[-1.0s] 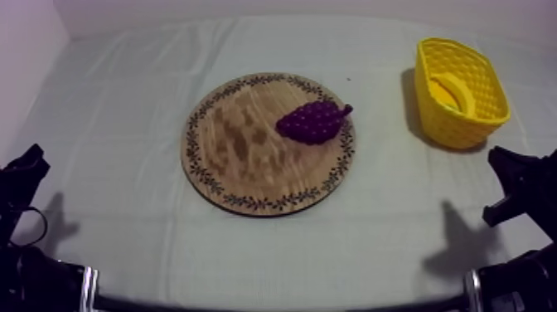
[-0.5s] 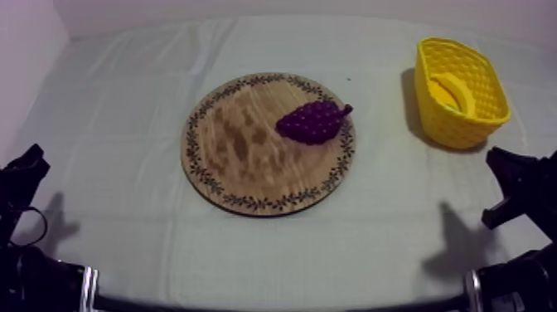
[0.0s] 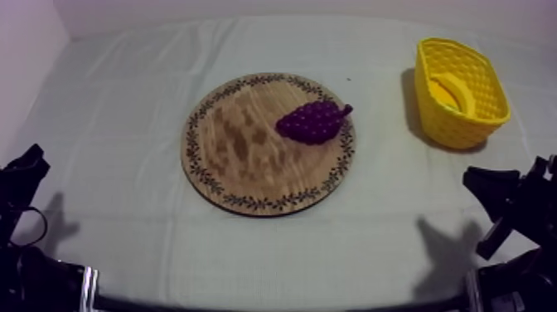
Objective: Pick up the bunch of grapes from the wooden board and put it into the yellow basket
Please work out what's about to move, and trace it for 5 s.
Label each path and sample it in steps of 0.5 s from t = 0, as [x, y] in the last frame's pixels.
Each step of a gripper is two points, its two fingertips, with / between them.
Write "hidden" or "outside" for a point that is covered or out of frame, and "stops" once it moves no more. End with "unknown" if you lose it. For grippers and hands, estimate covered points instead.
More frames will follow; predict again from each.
robot's right gripper: [472, 175]/[472, 175] [475, 161]/[476, 160] [447, 81]/[447, 80] [378, 27]/[379, 26] [361, 36]/[362, 30] [362, 65]/[358, 29] [342, 103]/[339, 48] [324, 125]/[324, 75] [318, 137]/[319, 90] [316, 144]/[318, 99] [316, 138]/[319, 106]

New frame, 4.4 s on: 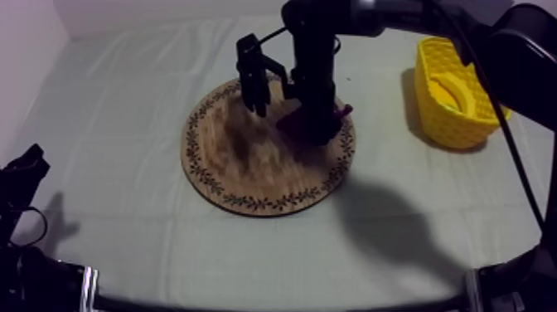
purple bunch of grapes: [312, 122] [313, 117] [314, 111] [315, 93] [314, 56] [374, 41] [434, 31] [480, 42] [463, 66] [446, 91] [446, 91]
robot's right gripper: [315, 142]/[318, 97] [317, 141]/[319, 107] [319, 137]/[322, 105] [319, 115]/[322, 81] [320, 79]/[326, 42] [361, 60]/[374, 28] [427, 45]/[451, 25] [473, 45]/[499, 33] [455, 68]/[481, 57] [446, 77]/[477, 66] [482, 62]/[508, 53]

